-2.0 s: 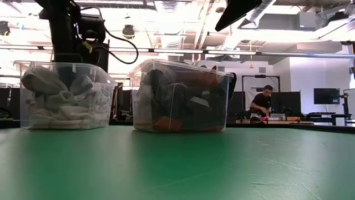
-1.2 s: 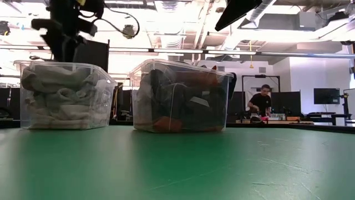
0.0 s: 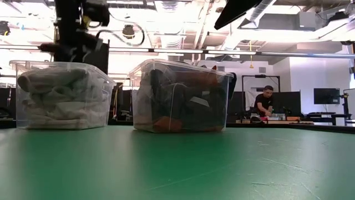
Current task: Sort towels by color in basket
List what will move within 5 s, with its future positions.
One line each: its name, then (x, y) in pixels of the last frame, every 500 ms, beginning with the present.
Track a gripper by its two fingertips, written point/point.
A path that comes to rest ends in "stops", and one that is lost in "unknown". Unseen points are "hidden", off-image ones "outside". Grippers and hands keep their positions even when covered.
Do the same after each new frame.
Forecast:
clear bin of colored towels: (181, 97) (181, 97) (181, 97) (181, 96) (199, 96) (217, 95) (194, 94) (185, 95) stops
robot's left gripper: (75, 71)/(67, 74) (84, 69)/(77, 68) (76, 79)/(70, 78) (92, 39)/(88, 37) stops
robot's right gripper: (216, 26)/(215, 29) (216, 27)/(215, 29) (193, 12)/(195, 17) (165, 57)/(165, 57) (186, 79)/(184, 77) (214, 80)/(211, 78) (221, 79)/(218, 78) (221, 82)/(217, 81) (222, 84)/(214, 81) (229, 75)/(209, 67) (238, 45)/(223, 41)

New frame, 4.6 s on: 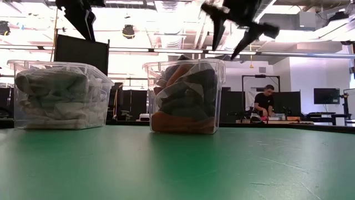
clear bin of colored towels: (185, 96) (185, 96) (185, 96) (188, 97) (191, 98) stops
robot's left gripper: (92, 37)/(88, 35) (92, 37)/(87, 35) (90, 36)/(85, 34) (87, 36)/(83, 34) (97, 5)/outside (87, 12)/(80, 0) (104, 32)/(98, 21) (98, 45)/(90, 38) (87, 55)/(74, 49) (79, 59)/(63, 55) (80, 54)/(65, 53)
robot's right gripper: (230, 64)/(211, 55) (230, 33)/(214, 29) (209, 79)/(194, 71) (219, 81)/(211, 77) (221, 19)/(218, 20) (253, 12)/(252, 17) (269, 22)/(268, 27) (280, 31)/(280, 36) (279, 36)/(278, 41) (280, 43)/(279, 47) (280, 44)/(279, 49)

